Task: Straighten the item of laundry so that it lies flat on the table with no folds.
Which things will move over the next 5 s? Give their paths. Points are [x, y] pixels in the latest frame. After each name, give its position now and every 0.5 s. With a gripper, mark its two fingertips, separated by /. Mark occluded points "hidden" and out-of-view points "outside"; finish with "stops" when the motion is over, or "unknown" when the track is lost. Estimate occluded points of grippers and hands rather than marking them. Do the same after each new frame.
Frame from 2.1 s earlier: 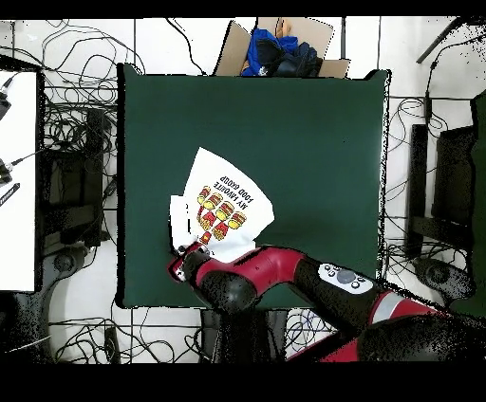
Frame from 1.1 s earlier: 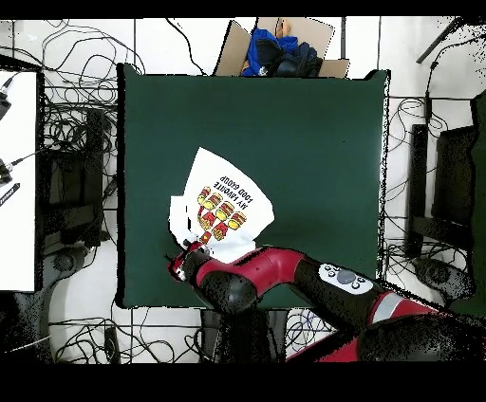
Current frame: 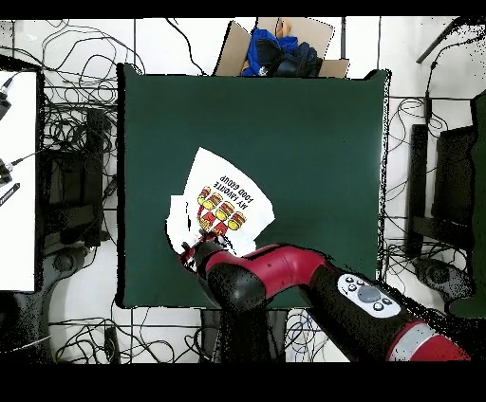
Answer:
gripper: [185, 243]/[197, 233] [187, 241]/[198, 231] [189, 243]/[201, 234] [204, 227]/[217, 219] [205, 200]/[218, 192] [179, 178]/[192, 170] [185, 170]/[198, 163] [200, 174]/[213, 167] [208, 182]/[221, 176] [203, 180]/[216, 174] [192, 175]/[205, 169]

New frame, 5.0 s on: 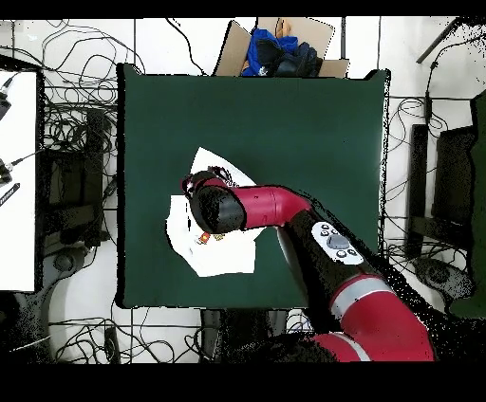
gripper: [192, 175]/[205, 169] [174, 178]/[186, 171] [163, 191]/[175, 183] [174, 205]/[185, 198] [180, 213]/[192, 206] [178, 216]/[190, 209] [176, 206]/[188, 200] [175, 202]/[187, 195] [175, 202]/[187, 196] stops

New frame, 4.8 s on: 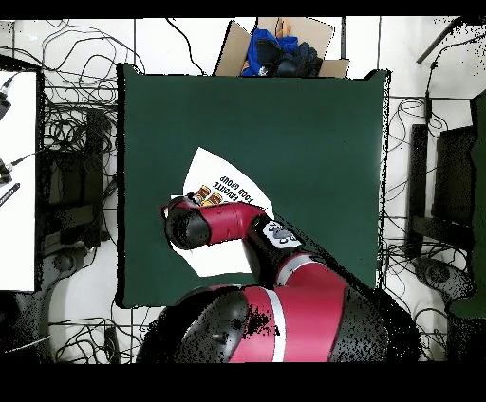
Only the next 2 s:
gripper: [172, 203]/[183, 197] [171, 198]/[183, 192] [170, 190]/[181, 183] [167, 190]/[179, 183] [165, 195]/[177, 188]

